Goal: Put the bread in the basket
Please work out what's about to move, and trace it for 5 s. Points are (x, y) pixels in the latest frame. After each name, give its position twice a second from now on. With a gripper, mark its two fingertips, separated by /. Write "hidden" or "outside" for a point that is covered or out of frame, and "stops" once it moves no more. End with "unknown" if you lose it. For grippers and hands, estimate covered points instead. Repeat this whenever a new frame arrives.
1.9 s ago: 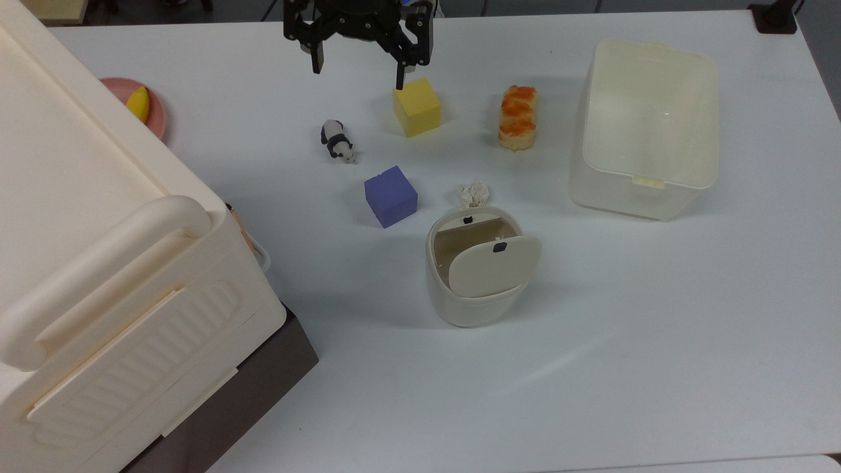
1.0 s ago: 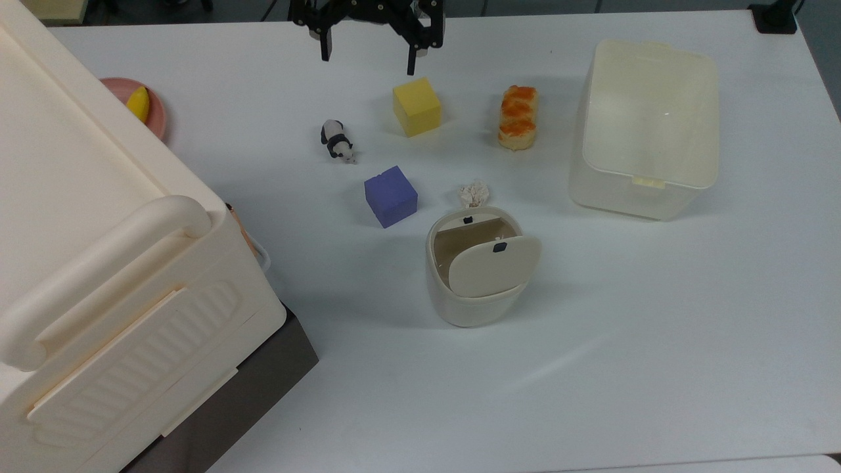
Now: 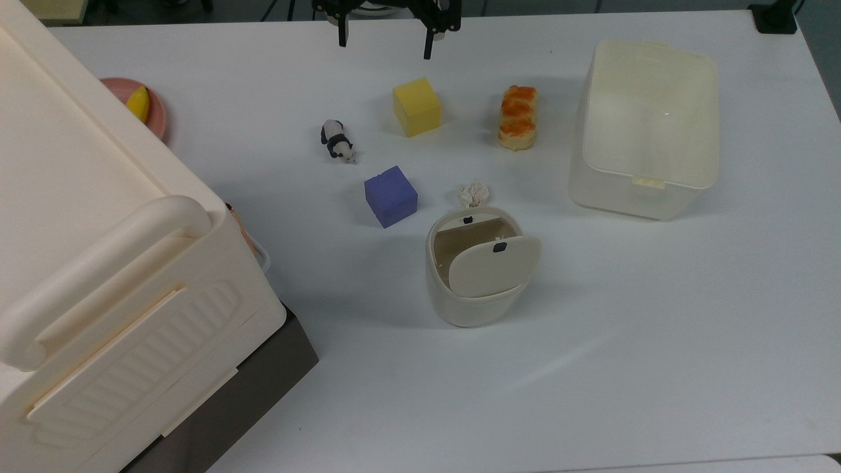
gripper: (346, 40)/(423, 52) (350, 42)/(426, 54) (352, 43)/(428, 54) (399, 61)/(466, 66) (446, 73)/(503, 71) (470, 76)/(521, 64) (504, 90)/(545, 66) (512, 99)/(544, 68) (507, 102)/(540, 71) (496, 105)/(527, 74) (492, 113)/(518, 79)

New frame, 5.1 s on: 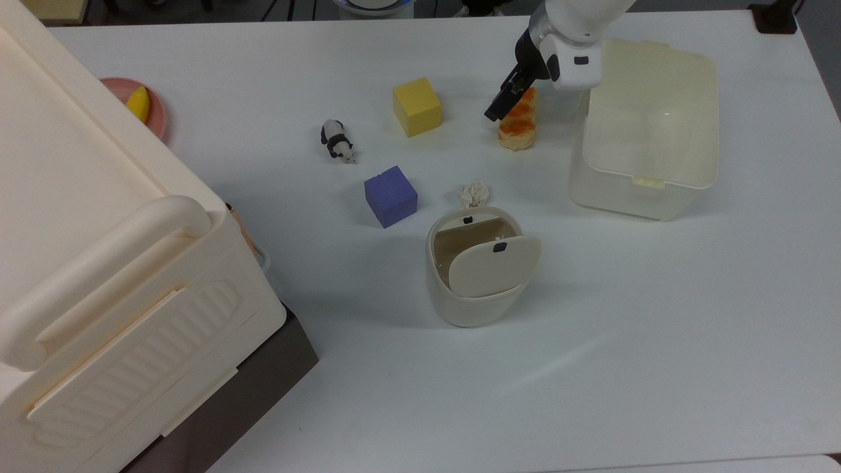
gripper: (492, 115)/(516, 80) (493, 121)/(512, 83) (482, 107)/(527, 99) (484, 105)/(531, 111) (498, 100)/(544, 105) (497, 102)/(543, 104) (496, 102)/(542, 105) (492, 107)/(534, 108) (508, 112)/(515, 111) (510, 112)/(513, 112) (521, 110)/(523, 110)

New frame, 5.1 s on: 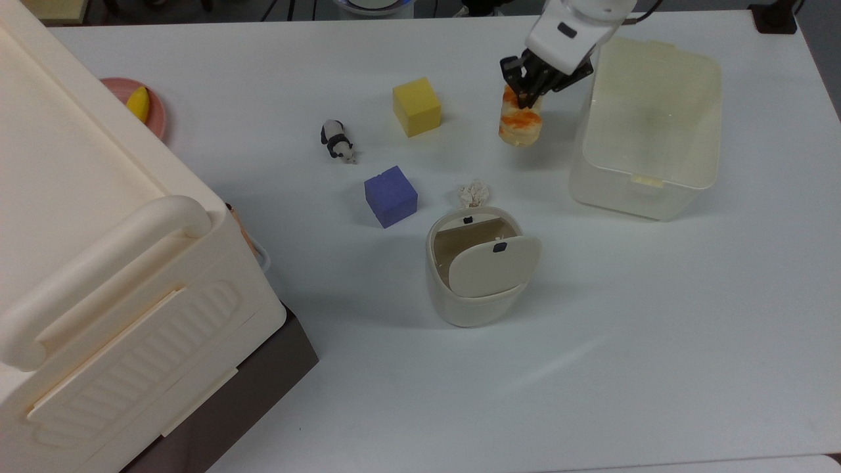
toasted bread roll: (522, 112) (532, 88) (603, 68) (636, 66) (625, 134) (666, 143) stops
gripper: (523, 103)/(525, 103) (533, 76)/(535, 76) (601, 55)/(604, 55) (638, 53)/(640, 52) (647, 72)/(659, 64) (631, 82)/(676, 50) (600, 80)/(657, 57) (327, 39)/(404, 50) (255, 37)/(331, 55) (294, 40)/(371, 54) (323, 42)/(400, 52)

